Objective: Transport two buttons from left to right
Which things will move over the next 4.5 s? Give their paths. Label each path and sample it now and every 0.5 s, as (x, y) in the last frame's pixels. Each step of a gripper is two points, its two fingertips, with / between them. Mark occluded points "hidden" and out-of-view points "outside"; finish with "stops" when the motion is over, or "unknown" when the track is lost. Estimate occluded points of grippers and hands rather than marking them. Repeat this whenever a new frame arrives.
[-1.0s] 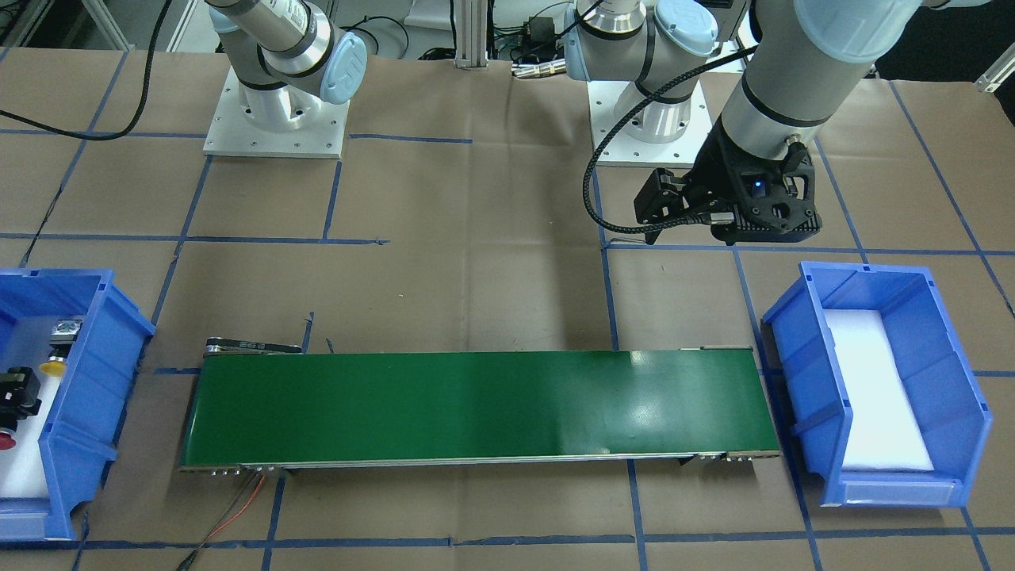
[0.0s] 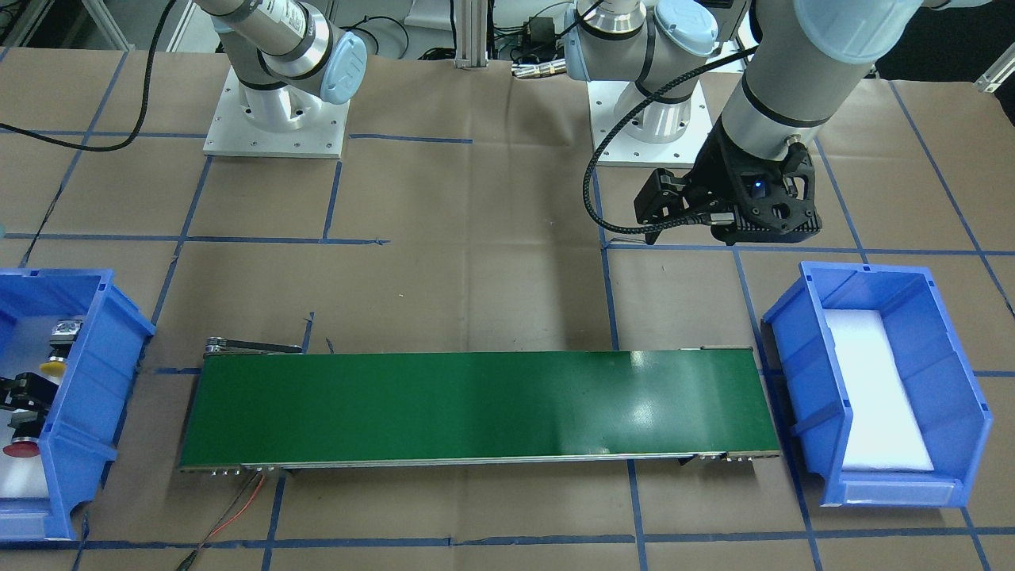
robot's right gripper: (62, 412)/(2, 416) (35, 401)/outside outside (124, 272)/(37, 270) (256, 199)/(172, 203) (308, 182)/(228, 186) stops

